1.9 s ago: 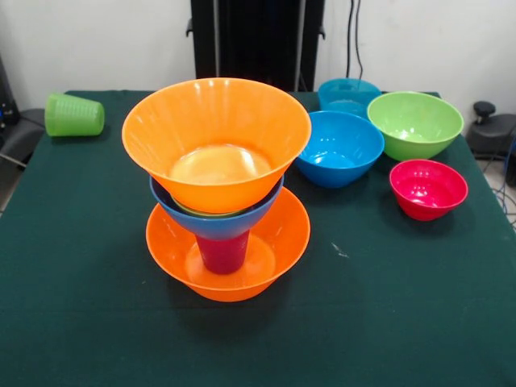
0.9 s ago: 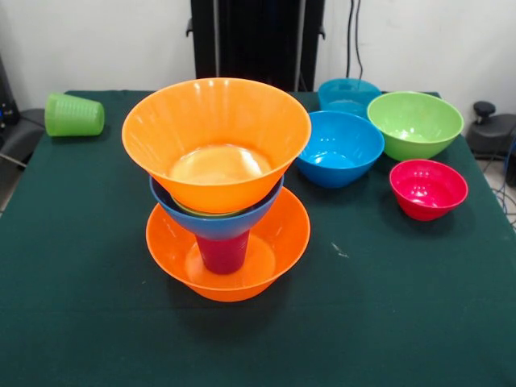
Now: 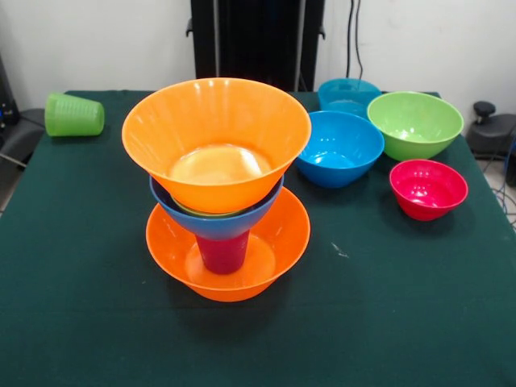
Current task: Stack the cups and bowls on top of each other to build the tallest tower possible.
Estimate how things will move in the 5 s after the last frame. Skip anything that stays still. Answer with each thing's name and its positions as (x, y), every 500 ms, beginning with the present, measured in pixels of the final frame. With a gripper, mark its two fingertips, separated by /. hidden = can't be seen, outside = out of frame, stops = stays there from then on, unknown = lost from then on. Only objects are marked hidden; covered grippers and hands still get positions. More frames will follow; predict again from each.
gripper: outside (67, 21)/(37, 17) (90, 46)/(61, 44) (101, 68)/(73, 68) (91, 69)/(62, 68) (82, 63)/(52, 62) (99, 76)/(70, 77) (133, 83)/(108, 90) (144, 74)/(119, 84) (149, 28)/(124, 42) (157, 17)/(133, 33)

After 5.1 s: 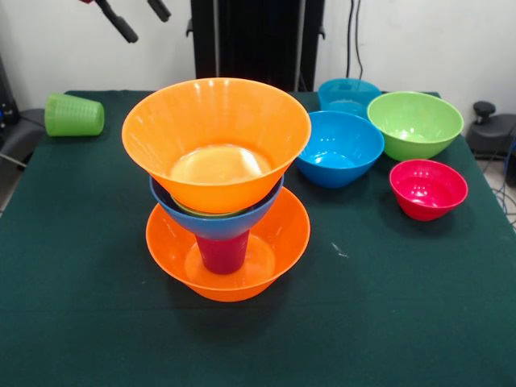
gripper: (163, 19)/(138, 35) (179, 28)/(155, 45) (180, 45)/(157, 61) (161, 57)/(137, 72) (139, 58)/(116, 72) (121, 67)/(98, 81) (101, 82)/(77, 96) (84, 82)/(60, 97) (65, 86)/(41, 101) (56, 98)/(32, 112) (58, 103)/(34, 116)

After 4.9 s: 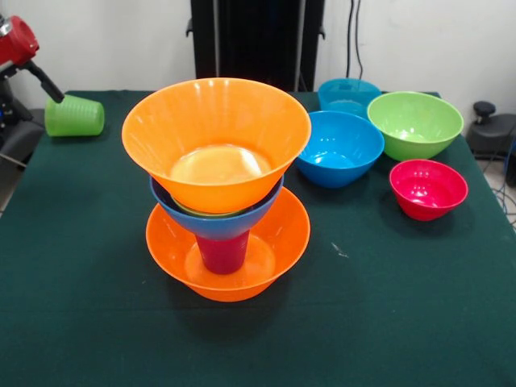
gripper: (58, 102)/(35, 116) (54, 105)/(31, 118) (54, 109)/(32, 121) (58, 115)/(36, 127) (52, 113)/(30, 125) (34, 105)/(12, 116) (26, 96)/(3, 107) (27, 88)/(4, 98) (37, 82)/(14, 93) (44, 83)/(21, 94) (42, 86)/(19, 96)

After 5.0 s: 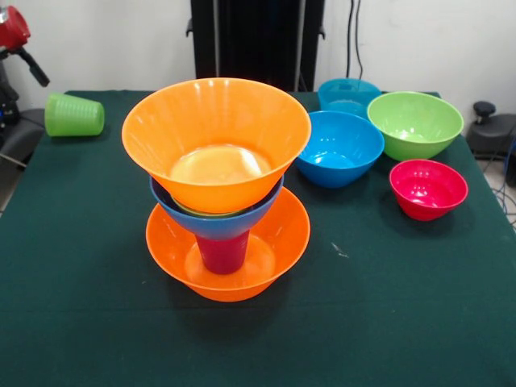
gripper: (45, 87)/(22, 98) (56, 94)/(34, 105) (59, 99)/(37, 110) (74, 103)/(52, 114) (93, 104)/(71, 116) (97, 102)/(76, 114) (88, 94)/(66, 105) (80, 90)/(58, 101) (73, 83)/(51, 93) (69, 76)/(48, 85) (70, 76)/(48, 85)

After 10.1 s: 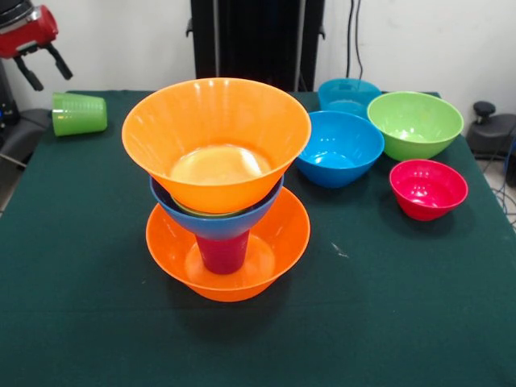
green plastic cup: (79, 114) (79, 114) (79, 114) (79, 114) (79, 114) (82, 115) (86, 113) (88, 112) (89, 114) (90, 121) (91, 127)
gripper: (66, 79)/(44, 88) (65, 86)/(44, 95) (64, 94)/(43, 103) (64, 95)/(43, 103) (64, 96)/(43, 105) (69, 106)/(47, 114) (76, 112)/(55, 121) (79, 110)/(58, 119) (72, 98)/(50, 106) (68, 90)/(45, 98) (79, 91)/(58, 101)

